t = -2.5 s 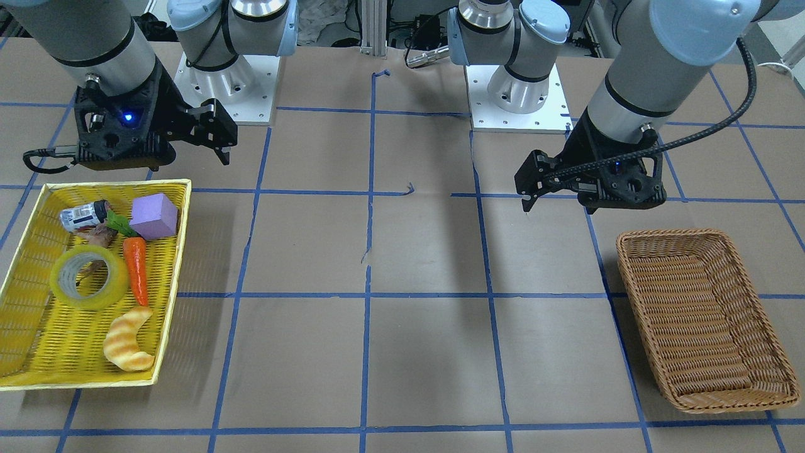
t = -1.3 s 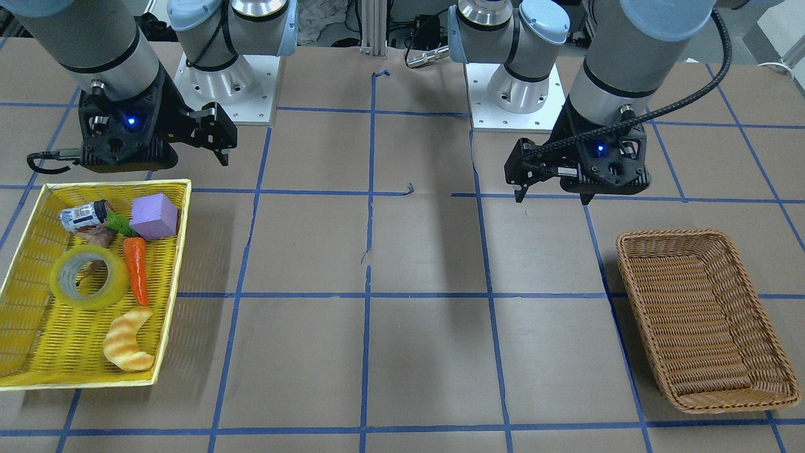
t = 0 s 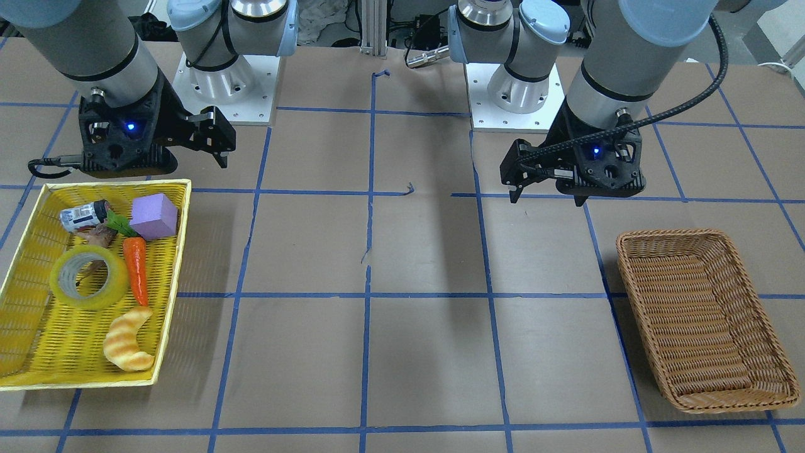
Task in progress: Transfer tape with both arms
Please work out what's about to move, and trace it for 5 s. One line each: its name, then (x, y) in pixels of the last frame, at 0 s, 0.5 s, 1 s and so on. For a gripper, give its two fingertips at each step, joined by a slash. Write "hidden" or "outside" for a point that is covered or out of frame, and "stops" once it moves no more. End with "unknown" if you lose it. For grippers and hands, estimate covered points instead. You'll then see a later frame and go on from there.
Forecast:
yellow tape roll: (89, 277) (89, 277) (89, 277) (85, 275) (77, 273) (70, 271) (156, 267) (280, 262) (368, 249) (390, 245) (397, 244)
robot's right gripper: (221, 164)/(157, 168) (147, 189)/(80, 187) (118, 241)/(57, 248) (132, 255)/(80, 265) (123, 258)/(98, 262) (103, 263)/(90, 264) (157, 264)/(144, 264) (308, 259)/(296, 257) (404, 248)/(394, 246) (428, 242)/(416, 239) (435, 245)/(401, 236)

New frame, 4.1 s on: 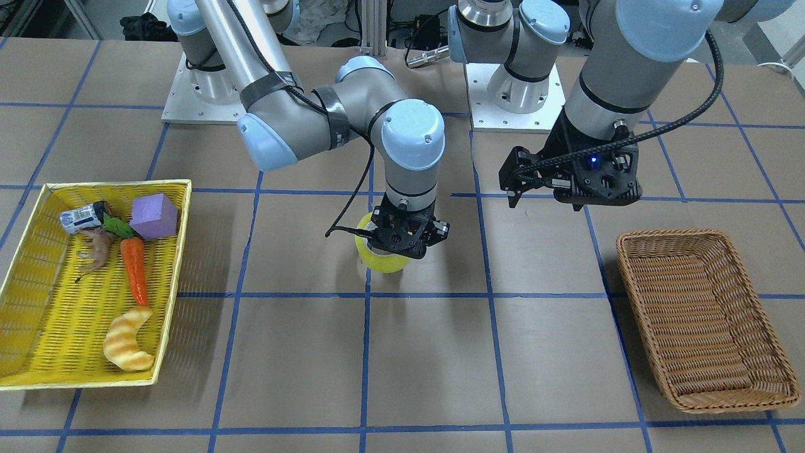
yellow tape roll: (384, 245) (391, 245) (399, 244) (406, 243) (406, 243) (406, 243) (406, 243) (406, 243) (434, 254) (507, 261) (581, 267)
robot's left gripper: (571, 207)/(513, 204) (571, 207)/(513, 204) (569, 207)/(511, 203) (536, 211)/(483, 206) (475, 232)/(428, 226) (458, 239)/(415, 234) (454, 248)/(412, 243) (448, 256)/(411, 252) (435, 257)/(425, 255) (491, 267)/(480, 266) (606, 277)/(594, 276)
robot's right gripper: (414, 246)/(404, 243) (431, 243)/(413, 237) (429, 247)/(388, 237) (341, 245)/(290, 234) (243, 212)/(186, 205) (226, 188)/(167, 180) stops

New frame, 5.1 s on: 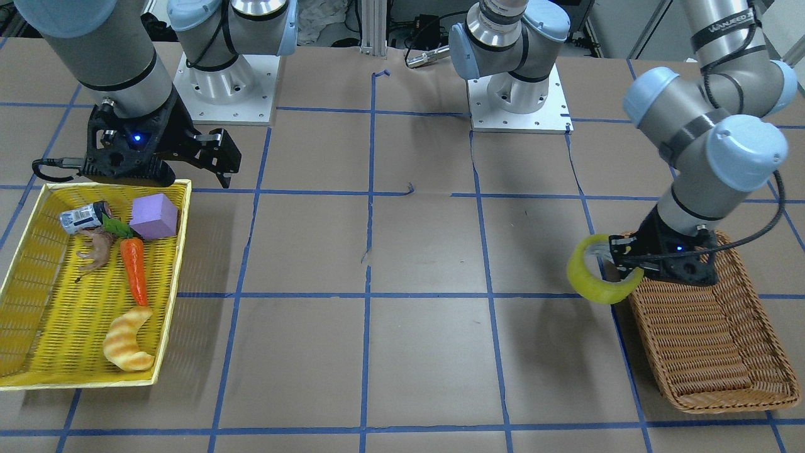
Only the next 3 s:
yellow tape roll: (602, 269) (668, 282) (697, 298) (693, 311) stops
robot's left gripper: (637, 277)/(625, 275) (716, 288)/(704, 285) (728, 316)/(716, 313) (756, 327)/(717, 321) (729, 306)/(674, 303) (638, 261)/(583, 260) (594, 218)/(536, 215)

